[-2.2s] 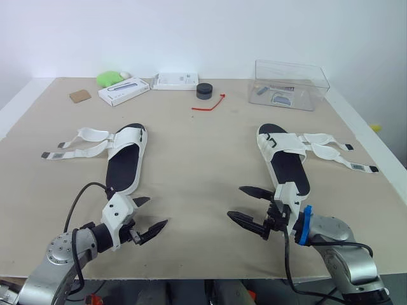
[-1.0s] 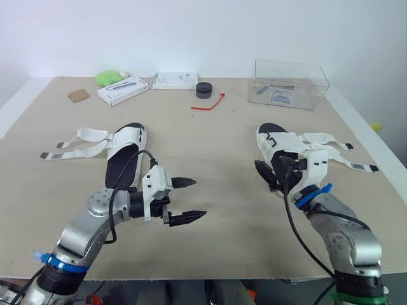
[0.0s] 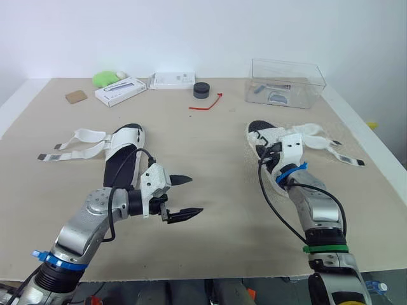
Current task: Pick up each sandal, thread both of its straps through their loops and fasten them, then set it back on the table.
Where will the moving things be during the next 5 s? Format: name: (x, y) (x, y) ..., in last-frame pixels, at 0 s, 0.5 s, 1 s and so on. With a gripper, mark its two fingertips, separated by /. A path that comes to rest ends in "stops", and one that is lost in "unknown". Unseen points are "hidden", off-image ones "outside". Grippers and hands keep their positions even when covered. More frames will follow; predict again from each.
white and black strap sandal: (279, 156) (240, 172) (215, 199) stops
left gripper: (193, 179)/(203, 208) (183, 175)/(194, 205) (178, 186)/(189, 217) (170, 188)/(181, 218) (173, 186)/(184, 218) (175, 191)/(182, 213) (178, 207)/(179, 211) stops
right gripper: (256, 147)/(266, 146) (225, 179)/(230, 173) (213, 219)/(219, 212) (213, 230)/(221, 213) (227, 237)/(233, 204) (233, 218)/(238, 190) (213, 174)/(218, 163) (204, 154)/(202, 151) (199, 139)/(196, 133) (198, 138)/(197, 135) (194, 158)/(194, 158)

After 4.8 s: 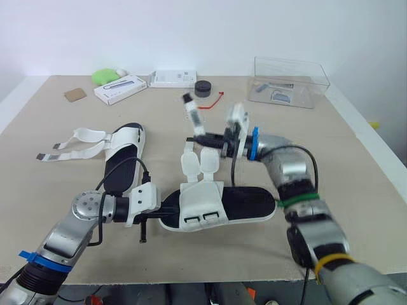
white and black strap sandal: (215, 201) (214, 203) (214, 203) (214, 203) (214, 203) (216, 201) (217, 198) (217, 195) stops
left gripper: (177, 210)/(177, 213) (177, 209)/(177, 213) (180, 208)/(180, 212) (179, 208)/(179, 212) (180, 208)/(180, 212) (182, 205)/(182, 209) (182, 204)/(182, 208) (182, 203)/(182, 207) stops
right gripper: (193, 140)/(193, 137) (195, 186)/(196, 189) (212, 176)/(219, 191) (211, 186)/(212, 163) (196, 233)/(201, 217) (189, 239)/(195, 224) (188, 233)/(191, 226) (197, 209)/(197, 206) (212, 181)/(213, 178) stops

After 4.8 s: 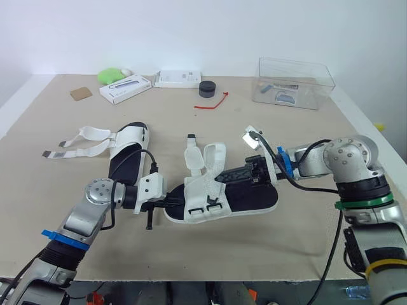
right gripper: (214, 180)/(215, 178) (212, 181)/(213, 179) (211, 183)/(211, 181) (209, 184)/(209, 182) (209, 186)/(210, 184) (210, 187)/(211, 185) stops

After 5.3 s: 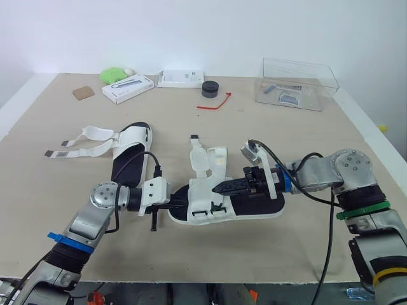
right gripper: (212, 190)/(212, 188) (212, 191)/(213, 189) (212, 193)/(213, 191) (212, 194)/(213, 192) (213, 194)/(213, 192) (212, 199)/(213, 197) (208, 203)/(209, 201) (203, 204)/(203, 202) (202, 203)/(203, 201) (214, 202)/(215, 200) (215, 205)/(216, 203)

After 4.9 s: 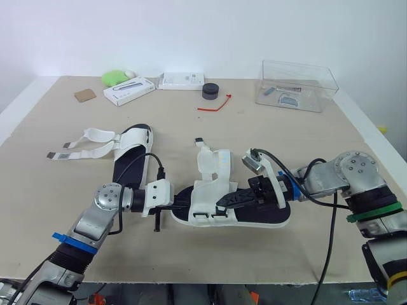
white and black strap sandal: (228, 201) (229, 202) (229, 203) (230, 203) (231, 206) stops
right gripper: (216, 205)/(216, 203) (213, 206)/(214, 204) (214, 207)/(214, 205) (215, 209)/(216, 207) (213, 218)/(214, 215) (214, 210)/(214, 207) (214, 197)/(215, 195) (212, 208)/(213, 206) (211, 213)/(213, 209) (209, 191)/(211, 188) (211, 208)/(212, 205)

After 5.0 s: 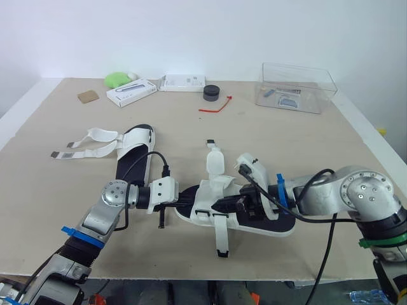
white and black strap sandal: (232, 208) (232, 208) (232, 208) (229, 197) (227, 187) (228, 187) (229, 187) (230, 187) (229, 187) stops
left gripper: (193, 201)/(193, 205) (193, 201)/(193, 205) (194, 200)/(194, 204) (193, 195)/(193, 199) (192, 188)/(192, 192) stops
right gripper: (211, 208)/(212, 205) (221, 208)/(231, 193) (228, 252)/(235, 234) (216, 234)/(219, 228) (212, 224)/(213, 222) (223, 236)/(225, 231) (228, 241)/(233, 227) (237, 240)/(228, 215) (226, 233)/(220, 217) (217, 213)/(215, 207) (216, 178)/(217, 174)

